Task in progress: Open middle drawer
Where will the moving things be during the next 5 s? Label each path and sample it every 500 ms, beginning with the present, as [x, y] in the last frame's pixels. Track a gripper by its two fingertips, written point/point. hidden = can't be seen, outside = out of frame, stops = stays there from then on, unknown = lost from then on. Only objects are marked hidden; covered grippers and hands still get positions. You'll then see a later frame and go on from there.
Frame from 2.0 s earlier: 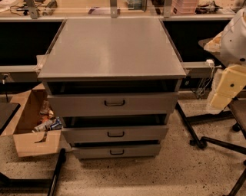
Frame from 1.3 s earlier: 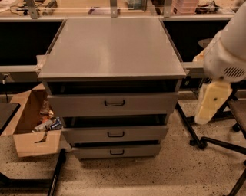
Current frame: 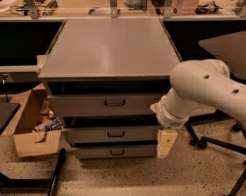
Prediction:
robot gripper: [150, 107]/[161, 157] [150, 117]/[161, 162] [147, 128]/[158, 168] [146, 127]/[155, 163] [146, 122]/[152, 157] [145, 123]/[149, 154] [144, 123]/[146, 151] [144, 124]/[144, 143] [144, 125]/[143, 136] [143, 127]/[143, 136] [143, 129]/[143, 137]

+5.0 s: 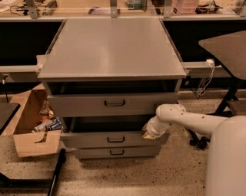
robot gripper: [143, 129]/[143, 137] [143, 130]/[143, 137] [142, 130]/[143, 141] [143, 127]/[144, 147] [143, 121]/[147, 154] [141, 124]/[146, 154] [139, 127]/[146, 154] [138, 130]/[141, 149] [138, 133]/[140, 146] [138, 135]/[140, 144] [138, 136]/[140, 145]

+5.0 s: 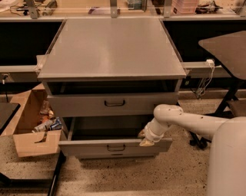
gray drawer with black handle: [115, 137] [115, 137] [115, 137] [115, 137] [115, 137] [115, 137] [115, 139] [115, 141] [115, 142] [115, 144] [115, 145]
robot gripper: [138, 136]/[140, 145] [138, 136]/[140, 146] [138, 137]/[141, 152] [138, 129]/[147, 162] [137, 132]/[146, 164] [137, 136]/[145, 167] [137, 141]/[143, 166] [137, 145]/[140, 159] [137, 148]/[140, 156] [137, 150]/[140, 158] [138, 153]/[140, 161]

